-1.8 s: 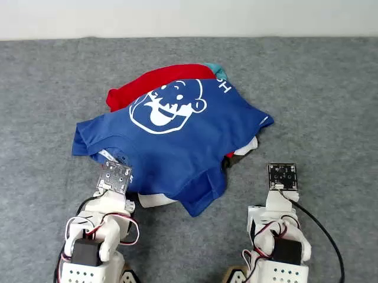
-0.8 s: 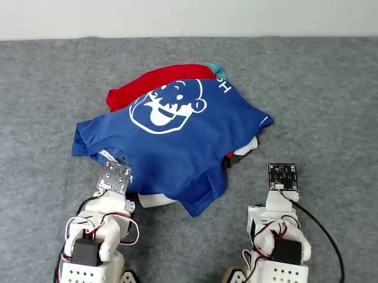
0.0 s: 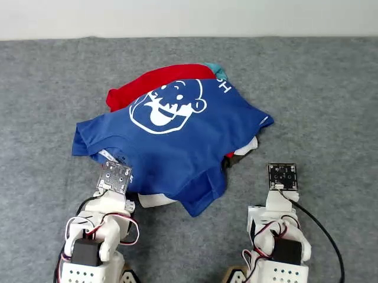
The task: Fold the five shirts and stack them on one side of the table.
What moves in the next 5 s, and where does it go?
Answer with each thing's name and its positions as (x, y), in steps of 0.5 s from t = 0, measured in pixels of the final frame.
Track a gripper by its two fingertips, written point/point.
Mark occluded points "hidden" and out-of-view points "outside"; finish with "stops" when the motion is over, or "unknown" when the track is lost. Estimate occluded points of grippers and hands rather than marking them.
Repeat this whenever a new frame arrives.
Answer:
blue printed shirt: (174, 140) (174, 140) (174, 140) (174, 140) (174, 140) (174, 140) (175, 141) (174, 135) (149, 137) (86, 156) (35, 172)
red shirt: (162, 118) (162, 118) (162, 118) (162, 118) (162, 118) (162, 118) (162, 118) (162, 117) (155, 117) (139, 120) (127, 122)
teal shirt: (180, 109) (180, 109) (180, 109) (180, 109) (180, 109) (180, 109) (180, 109) (180, 109) (173, 111) (157, 117) (143, 121)
white shirt: (186, 159) (186, 159) (186, 159) (186, 159) (186, 159) (186, 159) (187, 160) (183, 154) (180, 150) hidden hidden
left gripper: (118, 205)/(115, 205) (118, 205)/(115, 205) (118, 206)/(115, 205) (105, 154)/(99, 153) (148, 163)/(135, 153) (171, 178)/(147, 153) (182, 193)/(156, 165) (172, 176)/(158, 161) (133, 168)/(129, 166) (59, 188)/(57, 189) (8, 197)/(5, 201)

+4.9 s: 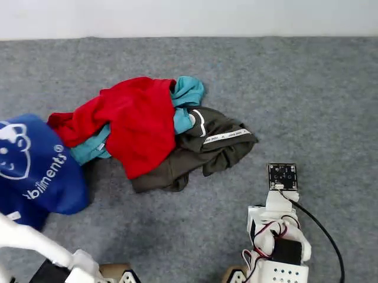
blue printed shirt: (35, 171) (35, 174) (35, 178) (34, 180) stops
red shirt: (127, 122) (127, 122) (127, 122) (124, 122) (110, 122) (96, 123) (74, 130) (41, 149) (15, 163) stops
teal shirt: (144, 121) (143, 121) (143, 122) (141, 121) (132, 116) (124, 112) (102, 112) (58, 119) (24, 125) stops
left gripper: (0, 203)/(0, 208) (40, 172)/(24, 172) (80, 140)/(49, 135) (112, 113)/(71, 105) (112, 105)/(84, 99) (111, 96)/(98, 93) (91, 106)/(87, 105) (40, 142)/(38, 144) (2, 174)/(0, 179) (11, 191)/(0, 193) (18, 198)/(4, 200)

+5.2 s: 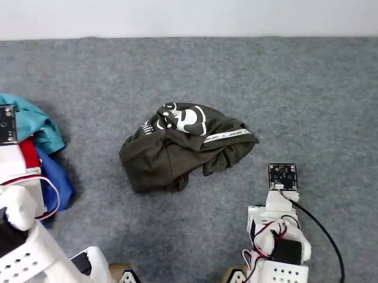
dark olive printed shirt: (184, 147) (184, 147) (184, 147) (184, 147) (184, 147) (184, 147) (184, 147) (185, 145) (192, 143) (200, 141) (203, 142)
left gripper: (21, 198)/(6, 200) (30, 189)/(15, 190) (50, 168)/(35, 167) (21, 180)/(7, 182) (30, 183)/(16, 185) (30, 183)/(16, 185) (30, 183)/(16, 185) (30, 183)/(16, 185) (44, 187)/(31, 187) (59, 192)/(46, 190) (63, 196)/(50, 194)
right gripper: (263, 208)/(268, 208) (270, 172)/(276, 172) (273, 151)/(279, 152) (223, 154)/(235, 147) (198, 144)/(217, 132) (192, 146)/(209, 134) (198, 140)/(203, 137) (203, 124)/(207, 121) (244, 132)/(247, 129) (284, 140)/(287, 136) (243, 139)/(252, 126)

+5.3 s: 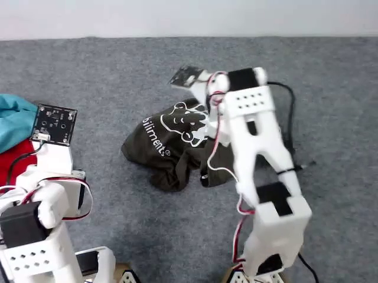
dark olive printed shirt: (204, 143) (204, 143) (204, 144) (205, 142) (211, 144) (219, 149) (232, 156) (232, 151) (232, 143) (233, 145) (235, 146)
left gripper: (66, 199)/(53, 197) (66, 199)/(53, 197) (66, 199)/(53, 197) (67, 200)/(54, 198) (85, 192)/(72, 187) (112, 183)/(98, 174) (149, 180)/(134, 161) (156, 163)/(146, 150) (163, 133)/(158, 128) (167, 141)/(158, 130) (164, 176)/(150, 155)
right gripper: (219, 139)/(230, 120) (213, 143)/(223, 127) (211, 144)/(216, 137) (231, 137)/(234, 133) (274, 144)/(277, 140) (313, 155)/(317, 152) (323, 169)/(327, 166) stops

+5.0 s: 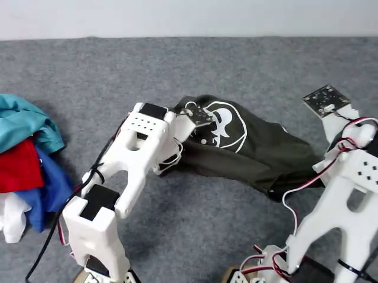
dark olive printed shirt: (235, 146) (235, 146) (235, 146) (235, 146) (236, 146) (236, 146) (236, 146) (232, 142) (221, 132) (212, 123) (213, 111)
left gripper: (164, 176)/(150, 155) (170, 176)/(157, 156) (171, 172)/(159, 154) (172, 169)/(161, 152) (174, 165)/(162, 150) (174, 161)/(164, 147) (170, 159)/(167, 154) (157, 143)/(153, 139) (114, 104)/(110, 100) (92, 81)/(88, 79) (57, 61)/(53, 59)
right gripper: (323, 169)/(327, 166) (323, 169)/(327, 166) (323, 169)/(327, 166) (323, 169)/(327, 166) (323, 169)/(327, 166) (323, 169)/(327, 166) (323, 169)/(327, 166) (322, 169)/(326, 165) (325, 153)/(328, 150) (352, 82)/(357, 80) (372, 30)/(377, 30)

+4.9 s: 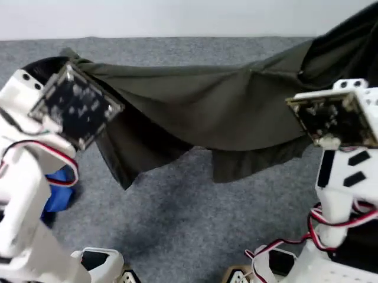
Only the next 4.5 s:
dark olive printed shirt: (216, 109) (201, 118) (194, 150) (204, 140) (194, 130) (177, 109) (179, 127) (181, 150) (177, 156) (175, 158)
left gripper: (71, 60)/(67, 58) (3, 65)/(0, 65) (0, 85)/(0, 85) (58, 75)/(53, 73) (77, 52)/(72, 50) (80, 9)/(75, 6) (90, 57)/(86, 54) (91, 117)/(89, 113) (85, 137)/(82, 133) (83, 145)/(78, 136)
right gripper: (371, 28)/(377, 27) (377, 38)/(377, 40) (377, 68)/(377, 70) (343, 53)/(348, 52) (304, 31)/(309, 29) (295, 19)/(300, 18) (281, 47)/(285, 46) (263, 112)/(266, 108) (253, 158)/(257, 154) (244, 178)/(252, 169)

